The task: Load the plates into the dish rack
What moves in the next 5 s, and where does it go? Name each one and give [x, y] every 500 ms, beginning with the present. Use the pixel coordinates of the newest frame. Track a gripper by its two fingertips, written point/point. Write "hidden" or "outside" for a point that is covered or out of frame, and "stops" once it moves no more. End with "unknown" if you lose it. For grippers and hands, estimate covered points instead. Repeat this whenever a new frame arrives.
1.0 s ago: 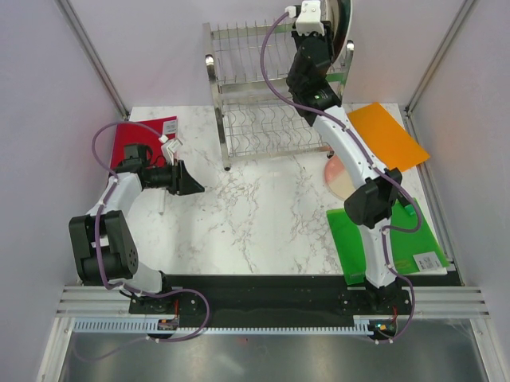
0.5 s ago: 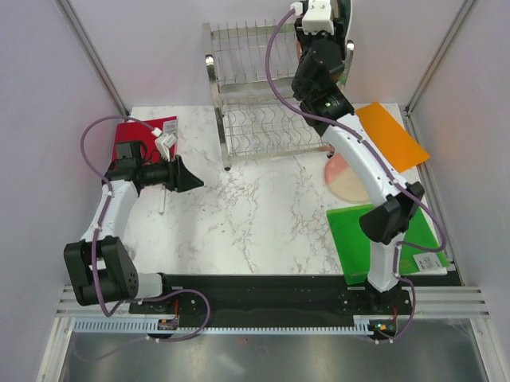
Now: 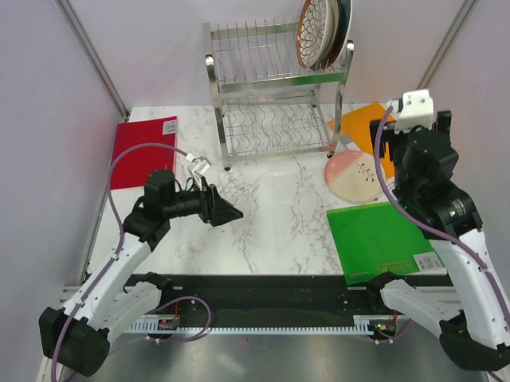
pink and cream plate: [355, 177] [355, 177] [355, 177] [354, 177] [351, 179] [348, 188] [319, 203] [284, 202] [281, 213] [281, 215] [293, 189]
robot's left gripper: [233, 206]/[242, 212] [242, 208]/[253, 211] [235, 206]/[245, 209] [235, 204]/[246, 207] [234, 205]/[245, 209] [235, 204]/[249, 204] [241, 206]/[252, 202] [248, 210]/[260, 207] [263, 207]/[264, 207] [262, 212]/[263, 212] [260, 204]/[264, 205]
robot's right gripper: [383, 129]/[425, 124] [400, 178]/[417, 178] [386, 165]/[397, 167] [377, 175]/[386, 178] [375, 182]/[375, 182] [381, 183]/[381, 183] [340, 187]/[340, 187] [309, 187]/[309, 187] [299, 191]/[301, 191] [295, 205]/[297, 205] [293, 206]/[294, 205]

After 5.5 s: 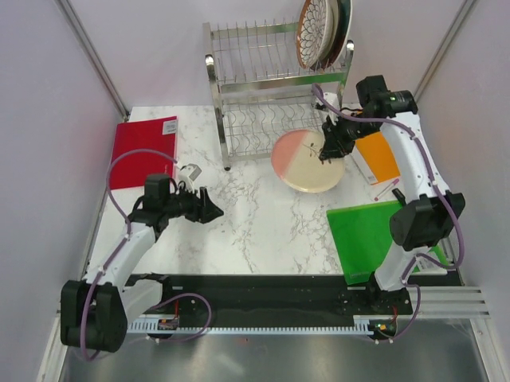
pink and cream plate: [308, 161] [308, 106] [306, 56] [305, 25] [305, 27] [301, 30] [295, 30] [294, 30] [296, 32] stops
robot's right gripper: [320, 158]/[321, 155] [341, 55]/[346, 53] [335, 9]/[342, 9] [316, 20]/[322, 20] [310, 28]/[316, 28] [306, 38]/[311, 37] [299, 44]/[305, 43] [298, 42]/[304, 41] [299, 37]/[306, 36] [297, 31]/[310, 30] [311, 13]/[329, 13]

